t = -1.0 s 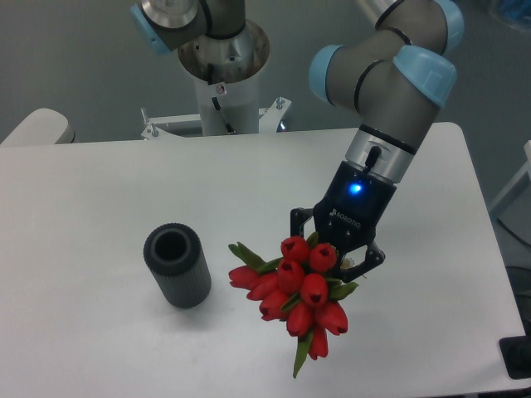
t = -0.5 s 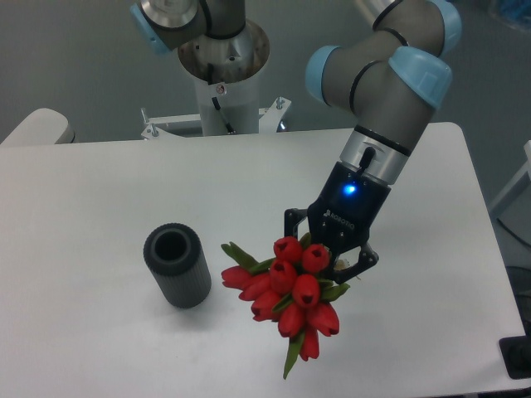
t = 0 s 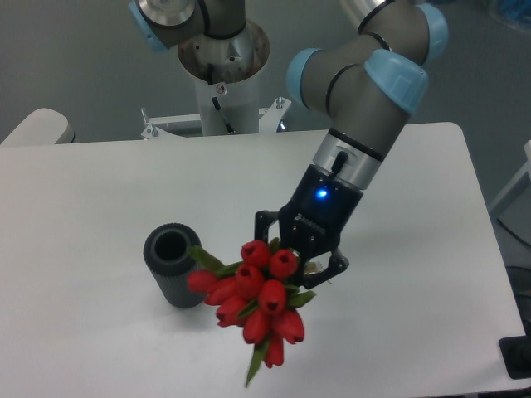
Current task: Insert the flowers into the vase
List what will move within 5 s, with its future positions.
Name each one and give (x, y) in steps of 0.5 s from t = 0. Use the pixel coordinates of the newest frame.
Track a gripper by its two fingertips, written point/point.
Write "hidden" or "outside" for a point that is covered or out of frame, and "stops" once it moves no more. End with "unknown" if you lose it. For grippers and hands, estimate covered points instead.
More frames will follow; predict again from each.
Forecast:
red tulip bouquet: (256, 297) (219, 296) (167, 265) (130, 224) (120, 211) (113, 212) (114, 215) (118, 219) (123, 226) (133, 230) (145, 232)
gripper: (275, 304)/(259, 294) (240, 306)/(225, 295) (183, 284)/(169, 270) (135, 250)/(123, 234) (126, 241)/(115, 225) (121, 242)/(111, 227) (124, 247)/(116, 233) (128, 247)/(120, 234) (132, 254)/(125, 240) (143, 259)/(135, 243) (154, 264)/(141, 242)

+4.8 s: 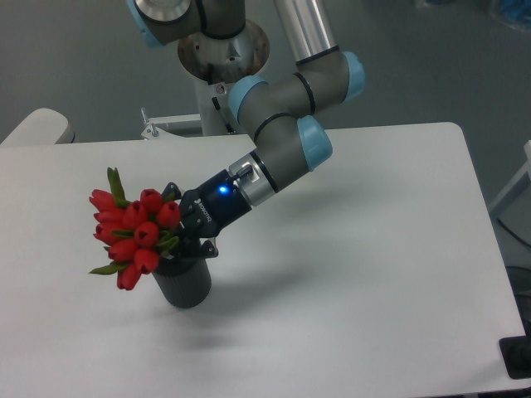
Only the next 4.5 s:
red tulip bouquet: (139, 231) (156, 233) (170, 234) (174, 232) stops
gripper: (150, 261)/(140, 244) (167, 268)/(148, 236) (176, 271)/(149, 226) (195, 272)/(165, 229) (230, 264)/(196, 224) (270, 259)/(231, 224) (358, 252)/(311, 226) (446, 256)/(391, 236) (476, 246)/(427, 216) (462, 267)/(417, 229)

